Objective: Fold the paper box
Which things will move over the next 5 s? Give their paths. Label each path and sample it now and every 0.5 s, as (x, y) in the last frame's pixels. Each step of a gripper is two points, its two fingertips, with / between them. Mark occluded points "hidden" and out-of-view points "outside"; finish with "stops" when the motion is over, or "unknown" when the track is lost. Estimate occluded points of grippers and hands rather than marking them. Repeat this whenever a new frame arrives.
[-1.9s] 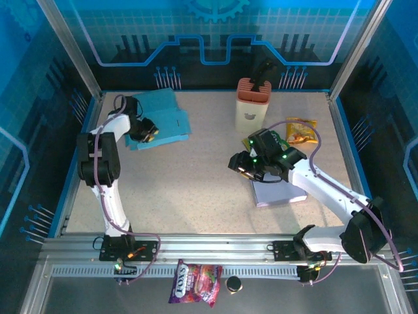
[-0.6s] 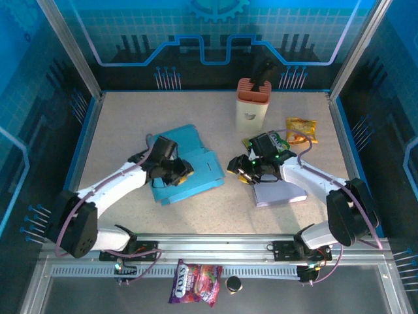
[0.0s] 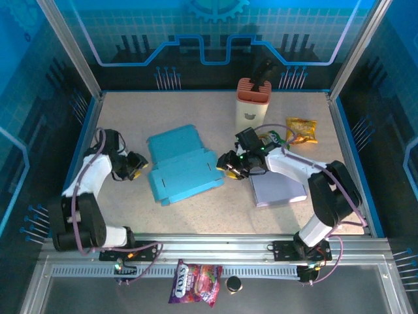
blue and white paper box: (184, 165) (184, 165) (187, 163) (189, 162) (190, 162) (190, 162) (191, 162) (190, 164) (194, 165) (194, 157) (191, 149)
robot's left gripper: (141, 172)/(146, 166) (143, 170)/(151, 165) (148, 172)/(156, 168) (152, 175)/(161, 171) (159, 164)/(167, 161) (161, 166)/(168, 164) (163, 171)/(171, 170) (164, 175)/(169, 174) (169, 177)/(169, 177) (173, 161)/(173, 161) (173, 149)/(173, 149)
robot's right gripper: (219, 168)/(227, 174) (209, 170)/(219, 174) (213, 169)/(222, 172) (218, 167)/(227, 169) (219, 167)/(227, 169) (219, 167)/(227, 169) (219, 167)/(227, 169) (219, 166)/(228, 169) (219, 166)/(228, 168) (225, 161)/(237, 166) (212, 162)/(220, 175)

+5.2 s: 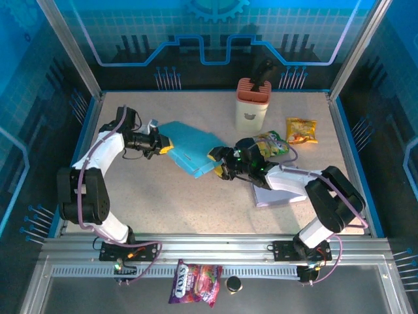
blue and white paper box: (191, 148) (193, 147) (196, 142) (198, 138) (204, 146) (211, 155) (217, 164) (212, 167) (211, 167) (211, 163) (213, 164)
robot's left gripper: (173, 147)/(173, 147) (172, 147)/(172, 147) (172, 147)/(172, 147) (166, 149)/(172, 141) (152, 150)/(162, 144) (157, 137)/(166, 129) (164, 164)/(176, 168) (168, 168)/(184, 174) (173, 169)/(174, 170) (175, 169)/(175, 169) (176, 170)/(176, 170)
robot's right gripper: (209, 156)/(214, 168) (212, 157)/(214, 163) (214, 153)/(215, 157) (215, 143)/(215, 143) (215, 138)/(215, 138) (205, 140)/(206, 141) (201, 138)/(201, 138) (200, 141)/(200, 142) (200, 141)/(200, 141) (201, 137)/(204, 144) (203, 131)/(205, 138)

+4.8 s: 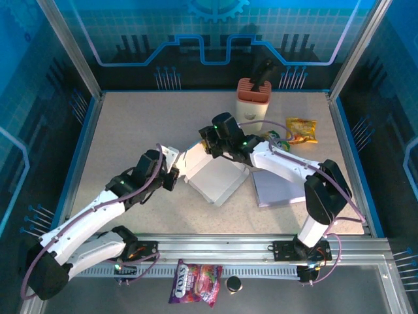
blue and white paper box: (213, 164) (214, 165) (214, 165) (213, 165) (210, 164) (206, 162) (203, 161) stops
robot's left gripper: (176, 169)/(176, 169) (177, 170)/(177, 170) (176, 170)/(176, 170) (175, 170)/(175, 170) (170, 166)/(174, 168) (159, 159)/(172, 160) (147, 168)/(153, 164) (155, 170)/(161, 167) (159, 175)/(164, 172) (165, 178)/(172, 177) (167, 176)/(174, 175)
robot's right gripper: (201, 134)/(204, 142) (203, 134)/(205, 139) (205, 136)/(206, 140) (204, 140)/(205, 140) (203, 139)/(203, 139) (199, 135)/(199, 136) (193, 138)/(194, 138) (189, 139)/(190, 139) (190, 142)/(190, 143) stops

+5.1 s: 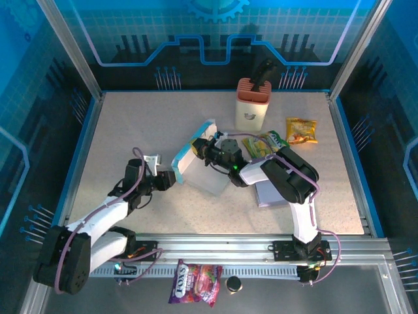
blue and white paper box: (204, 158) (204, 158) (205, 158) (206, 158) (207, 158) (209, 158) (209, 159) (210, 160) (211, 161) (210, 168) (211, 169)
robot's left gripper: (168, 175)/(175, 175) (173, 175)/(179, 176) (176, 175)/(181, 176) (178, 172)/(182, 173) (180, 169)/(184, 170) (181, 166)/(185, 167) (181, 163)/(186, 164) (180, 162)/(185, 163) (183, 162)/(183, 162) (179, 160)/(180, 160) (180, 158)/(180, 159)
robot's right gripper: (191, 143)/(191, 143) (191, 143)/(191, 143) (192, 142)/(192, 142) (192, 143)/(192, 143) (193, 141)/(193, 141) (194, 141)/(194, 142) (196, 140)/(196, 140) (197, 141)/(197, 141) (198, 140)/(198, 141) (196, 144)/(197, 149) (215, 129)/(217, 140)

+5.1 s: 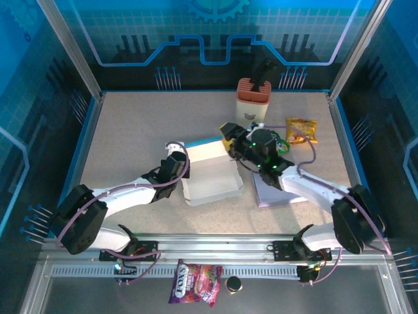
blue and white paper box: (211, 169) (210, 159) (214, 146) (215, 142) (215, 141) (214, 139) (210, 136) (212, 137) (212, 139) stops
robot's left gripper: (181, 159)/(181, 159) (182, 151)/(183, 151) (189, 141)/(189, 141) (189, 141)/(189, 141) (189, 141)/(189, 141) (189, 141)/(189, 141) (186, 140)/(186, 140) (188, 138)/(188, 138) (189, 140)/(190, 140) stops
robot's right gripper: (221, 128)/(223, 138) (268, 131)/(273, 135) (258, 149)/(262, 155) (253, 144)/(253, 154) (250, 139)/(250, 150) (244, 134)/(243, 145) (253, 130)/(254, 140) (253, 112)/(257, 114) (239, 119)/(243, 117) (238, 119)/(242, 117) (233, 121)/(238, 119)

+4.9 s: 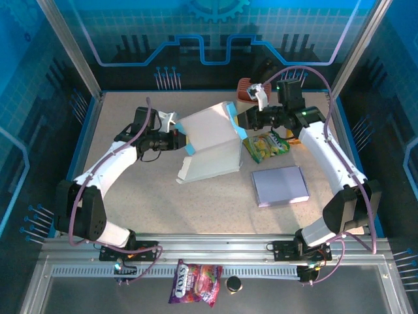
blue and white paper box: (212, 141) (211, 141) (211, 138) (212, 139) (213, 138) (215, 136) (217, 135) (217, 140) (219, 139) (217, 141) (211, 156)
robot's left gripper: (188, 141)/(188, 141) (187, 142)/(187, 142) (186, 141)/(187, 141) (186, 141)/(187, 141) (185, 141)/(186, 141) (186, 142)/(186, 142) (188, 141)/(188, 141) (189, 145)/(189, 145) (190, 144)/(190, 144) (191, 143)/(191, 143) (184, 156)/(185, 156)
robot's right gripper: (234, 120)/(238, 118) (233, 122)/(239, 119) (236, 117)/(239, 116) (233, 120)/(237, 118) (232, 119)/(236, 116) (235, 117)/(235, 117) (234, 112)/(235, 112) (237, 120)/(237, 120) (239, 123)/(244, 121) (241, 120)/(242, 120) (234, 140)/(235, 140)

